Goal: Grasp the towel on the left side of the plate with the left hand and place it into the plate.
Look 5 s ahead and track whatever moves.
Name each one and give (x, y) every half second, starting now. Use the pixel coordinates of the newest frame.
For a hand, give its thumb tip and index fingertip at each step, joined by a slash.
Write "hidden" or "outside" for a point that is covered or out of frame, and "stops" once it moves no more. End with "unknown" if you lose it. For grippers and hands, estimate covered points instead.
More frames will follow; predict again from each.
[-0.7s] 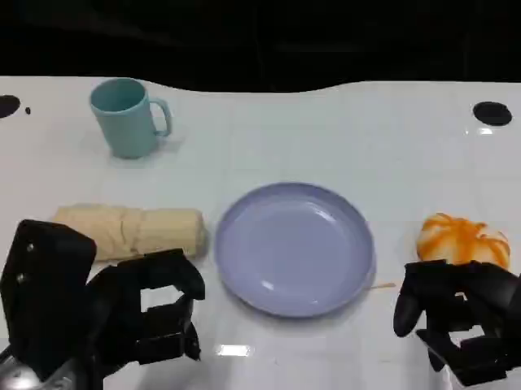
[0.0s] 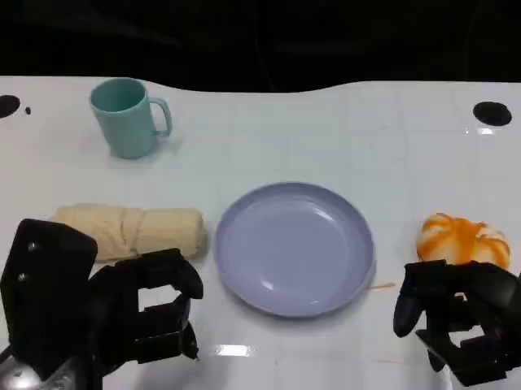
rolled beige towel: (125, 232) (125, 232) (125, 232) (125, 232) (125, 232) (122, 230) (111, 240) (134, 212) (201, 185) (262, 211) (293, 245)
left black robot hand: (186, 295)/(199, 296) (184, 294)/(196, 259) (171, 287)/(184, 221) (128, 264)/(145, 184) (132, 254)/(152, 193) (137, 249)/(157, 206) (122, 253)/(151, 218) (149, 233)/(168, 188) (220, 216)/(234, 164) (262, 234)/(294, 177) (257, 248)/(317, 186)
right black robot hand: (417, 331)/(400, 335) (415, 332)/(398, 336) (413, 333)/(395, 337) (409, 332)/(392, 336) (409, 332)/(391, 336) (408, 333)/(390, 337) (408, 334)/(391, 337) (408, 335)/(391, 337) (408, 335)/(391, 337) (407, 336)/(390, 338) (405, 338)/(388, 340)

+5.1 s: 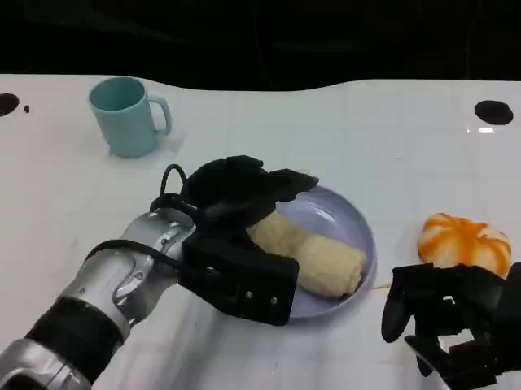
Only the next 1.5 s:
left black robot hand: (257, 250)/(318, 180) (234, 258)/(288, 165) (226, 271)/(258, 183) (211, 270)/(235, 235)

